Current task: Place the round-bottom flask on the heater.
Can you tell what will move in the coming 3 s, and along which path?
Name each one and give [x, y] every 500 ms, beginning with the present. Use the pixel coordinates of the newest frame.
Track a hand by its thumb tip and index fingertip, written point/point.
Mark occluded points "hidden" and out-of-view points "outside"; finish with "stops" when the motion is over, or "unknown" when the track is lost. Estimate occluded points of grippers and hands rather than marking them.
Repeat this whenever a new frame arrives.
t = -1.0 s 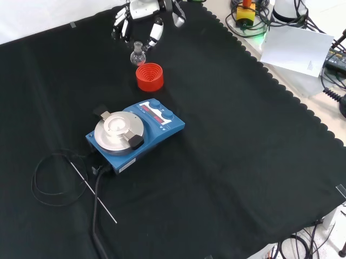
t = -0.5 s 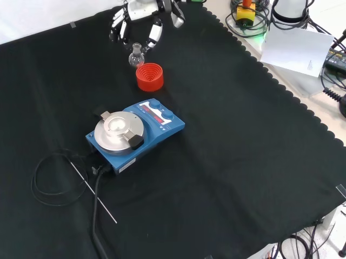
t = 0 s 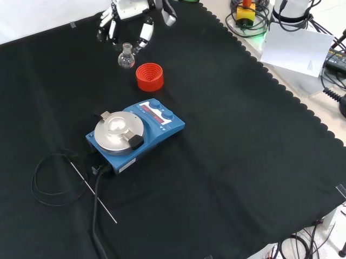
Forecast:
clear round-bottom flask: [126, 57] [106, 62] [118, 88] [118, 97] [116, 107] [115, 114] [115, 118]
robot hand: [132, 53]/[120, 49] [114, 57]/[99, 53] [126, 81]/[110, 80] [126, 90]/[110, 89] [123, 103]/[107, 101] [122, 109]/[105, 109] [123, 112]/[105, 114]

